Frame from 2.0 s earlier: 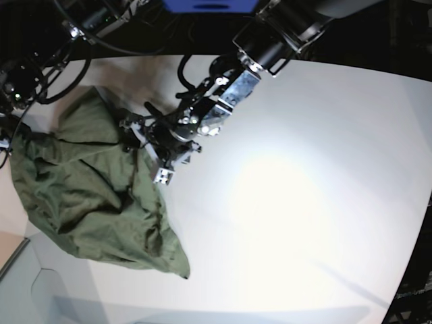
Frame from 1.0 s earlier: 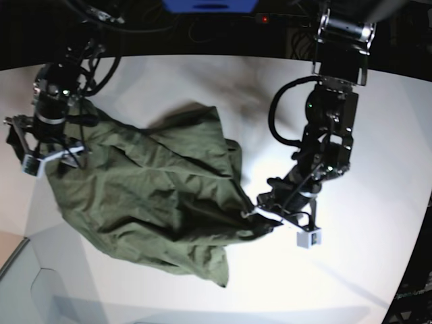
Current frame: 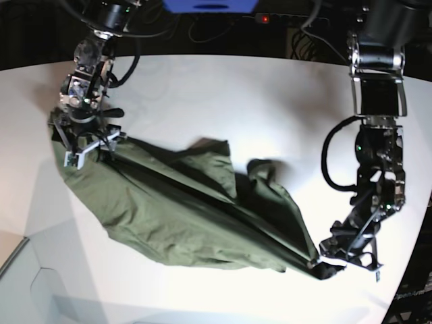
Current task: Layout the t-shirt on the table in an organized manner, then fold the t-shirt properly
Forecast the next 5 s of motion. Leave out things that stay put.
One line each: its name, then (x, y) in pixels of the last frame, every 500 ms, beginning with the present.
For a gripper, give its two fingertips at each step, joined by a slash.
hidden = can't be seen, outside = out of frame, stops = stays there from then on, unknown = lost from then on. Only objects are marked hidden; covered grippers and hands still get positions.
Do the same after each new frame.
green t-shirt: (181, 207) (171, 207) (165, 204) (165, 204) (165, 204) (165, 204) (167, 197) (189, 189) (188, 190) (185, 190) (182, 190)
robot's left gripper: (321, 278)/(321, 278) (309, 259)/(308, 259) (318, 261)/(306, 272) (279, 167)/(268, 176) (255, 158)/(242, 164) (245, 174)/(231, 180) (282, 170)/(281, 170) (402, 201)/(402, 201) (371, 184)/(371, 185) (368, 170)/(367, 170) (367, 155)/(365, 161)
robot's right gripper: (100, 151)/(73, 144) (81, 163)/(54, 156) (78, 166)/(51, 158) (86, 169)/(59, 163) (92, 169)/(65, 164) (92, 169)/(65, 164) (92, 174)/(64, 169) (92, 182)/(64, 176) (79, 187)/(50, 180) (81, 200)/(47, 194) (166, 236)/(133, 244)

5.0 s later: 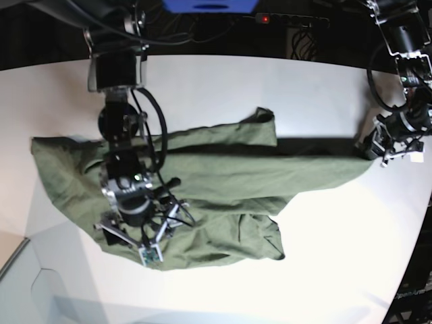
green t-shirt: (182, 190) (182, 190) (171, 189) (157, 190) (151, 191) (151, 191) (151, 191) (151, 191) (151, 190) (154, 188) (158, 185)
robot's left gripper: (367, 155)/(365, 161) (367, 163)/(366, 170) (361, 163)/(360, 169) (368, 205)/(367, 211) (322, 163)/(319, 185) (251, 137)/(233, 150) (231, 138)/(206, 144) (248, 128)/(223, 134) (240, 133)/(227, 137) (236, 135)/(235, 135) (257, 119)/(256, 120)
robot's right gripper: (166, 236)/(133, 244) (166, 245)/(165, 245) (146, 229)/(145, 229) (73, 217)/(73, 217) (40, 245)/(40, 244) (53, 247)/(38, 241) (50, 244)/(34, 237) (40, 243)/(24, 236) (40, 241)/(24, 235) (41, 237)/(25, 230) (51, 230)/(35, 224)

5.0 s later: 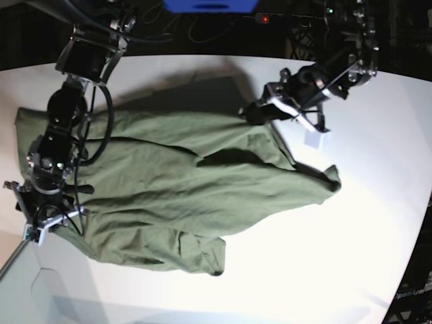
green t-shirt: (158, 185) (179, 171) (180, 166) (181, 165) (181, 164) (181, 164) (180, 164) (198, 177) (220, 192) stops
robot's left gripper: (257, 119)/(256, 120) (287, 88)/(286, 88) (287, 74)/(286, 74) (304, 78)/(288, 85) (363, 133)/(353, 147) (348, 167)/(337, 186) (332, 193)/(328, 200) (339, 273)/(338, 274) (341, 285)/(330, 298) (356, 250)/(337, 268) (400, 150)/(379, 167)
robot's right gripper: (51, 230)/(35, 224) (66, 233)/(49, 228) (75, 229)/(58, 223) (74, 230)/(58, 225) (92, 240)/(74, 236) (100, 229)/(83, 226) (97, 218)/(79, 216) (91, 209)/(74, 207) (89, 200)/(71, 198) stops

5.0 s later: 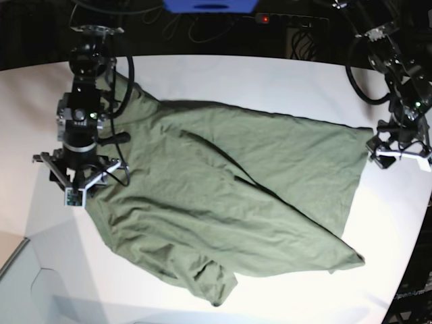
green t-shirt: (220, 192) (220, 192) (220, 192) (220, 192) (220, 192) (220, 192) (222, 188) (234, 175) (234, 173) (229, 177) (230, 179)
robot's left gripper: (400, 150)/(379, 167) (381, 132)/(363, 147) (373, 143)/(372, 144) (381, 145)/(381, 145) (380, 134)/(372, 143) (373, 138)/(367, 148) (386, 143)/(385, 143) (398, 115)/(398, 115) (396, 107)/(396, 108) (409, 127)/(409, 128) (411, 145)/(411, 146)
robot's right gripper: (89, 198)/(72, 196) (90, 198)/(72, 196) (91, 181)/(73, 179) (89, 178)/(72, 176) (90, 174)/(72, 172) (90, 172)/(73, 170) (91, 170)/(73, 169) (97, 167)/(79, 167) (116, 142)/(98, 143) (130, 107)/(104, 113) (169, 67)/(145, 79)

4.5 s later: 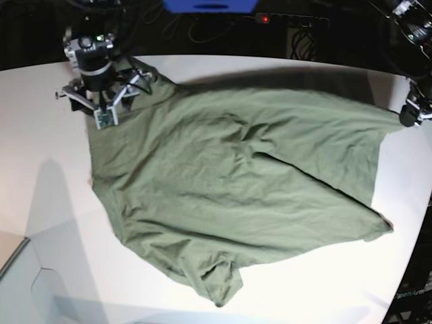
green t-shirt: (229, 177) (230, 179) (231, 182) (231, 183) (231, 212) (227, 249) (219, 253) (211, 248) (203, 244) (212, 220) (213, 196)
robot's left gripper: (409, 127)/(409, 128) (411, 145)/(411, 146) (409, 145)/(409, 146) (410, 147)/(410, 148) (398, 239)/(397, 240) (327, 322)/(325, 322) outside outside (347, 267)/(346, 268) (364, 177)/(363, 177) (364, 143)/(363, 144)
robot's right gripper: (130, 107)/(104, 113) (169, 67)/(145, 79) (166, 66)/(144, 77) (145, 80)/(139, 83) (121, 144)/(118, 145) (70, 265)/(66, 266) outside outside (70, 236)/(67, 237) (98, 173)/(95, 174) (98, 136)/(95, 137)

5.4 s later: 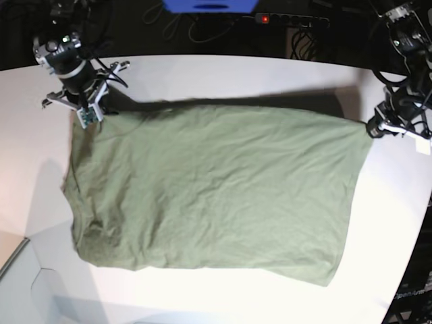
robot's left gripper: (372, 135)/(372, 135) (382, 115)/(373, 124) (406, 132)/(398, 143) (357, 136)/(357, 136) (359, 136)/(359, 136) stops
robot's right gripper: (105, 111)/(102, 112) (114, 98)/(95, 106) (95, 113)/(71, 118) (94, 114)/(93, 114) (94, 115)/(93, 116) (59, 140)/(59, 140) (132, 96)/(131, 96) (126, 84)/(106, 92) (121, 83)/(105, 89) (97, 97)/(95, 98) (109, 82)/(90, 98)

